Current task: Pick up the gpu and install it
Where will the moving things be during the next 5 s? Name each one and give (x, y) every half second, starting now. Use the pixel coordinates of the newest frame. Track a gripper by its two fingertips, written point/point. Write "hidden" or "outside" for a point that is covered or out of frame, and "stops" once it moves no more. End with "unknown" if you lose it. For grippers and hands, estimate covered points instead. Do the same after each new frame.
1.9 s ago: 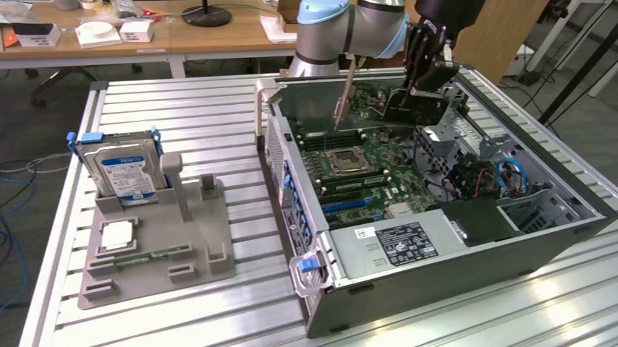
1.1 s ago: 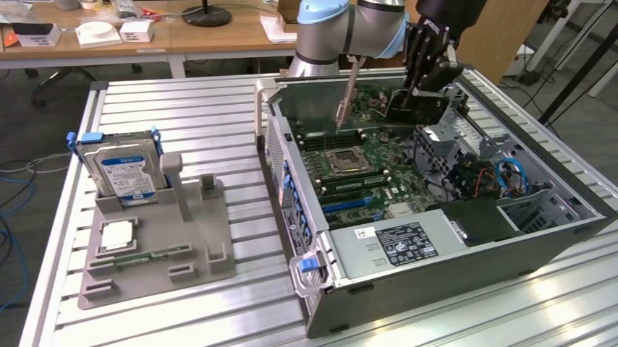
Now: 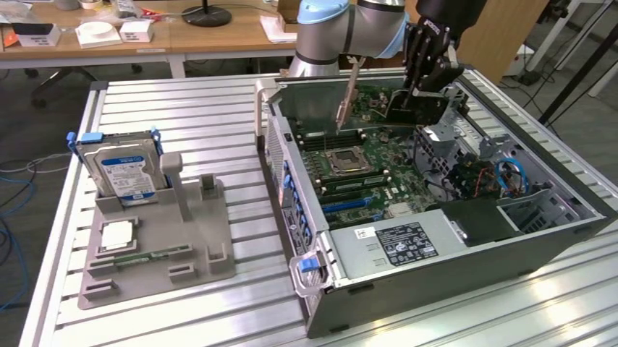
graphics card: (393, 103) (393, 103) (393, 104) (394, 106) (394, 108) (395, 111) (395, 111) (395, 111) (395, 113) (394, 116) (392, 121)
gripper: (405, 100)/(408, 107) (405, 100)/(408, 107) (405, 101)/(408, 107) (405, 102)/(409, 109) (406, 105)/(410, 111) (406, 106)/(411, 112) (406, 106)/(411, 113) (406, 106)/(411, 113) (406, 107)/(410, 114) (405, 111)/(409, 118) (403, 116)/(407, 122)

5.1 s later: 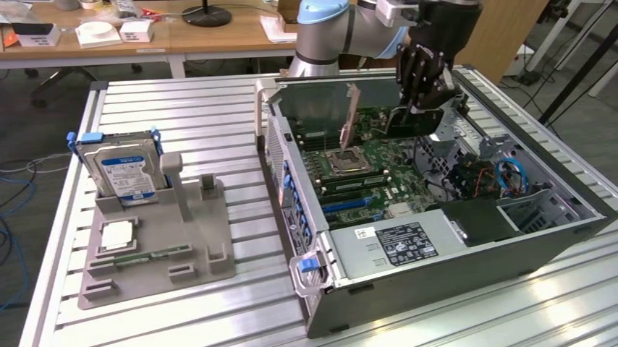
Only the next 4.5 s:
graphics card: (391, 121) (389, 126) (387, 128) (387, 128) (386, 129) stops
gripper: (402, 117)/(407, 123) (401, 121)/(405, 127) (399, 123)/(404, 129) (399, 123)/(403, 130) (399, 124)/(403, 130) stops

